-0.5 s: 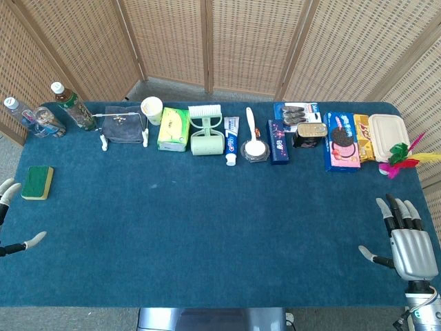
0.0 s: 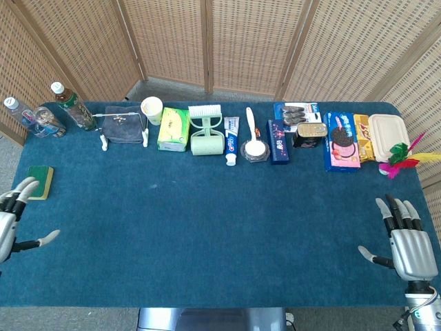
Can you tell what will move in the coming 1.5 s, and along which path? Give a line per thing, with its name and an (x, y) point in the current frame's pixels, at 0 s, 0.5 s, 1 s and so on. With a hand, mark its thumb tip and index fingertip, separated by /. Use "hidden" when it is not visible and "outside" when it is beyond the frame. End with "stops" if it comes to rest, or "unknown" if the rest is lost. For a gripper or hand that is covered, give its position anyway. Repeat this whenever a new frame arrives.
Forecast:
left hand: (59, 231)/(39, 182) (118, 229)/(137, 195) (171, 255)/(205, 234) (189, 277)/(228, 262)

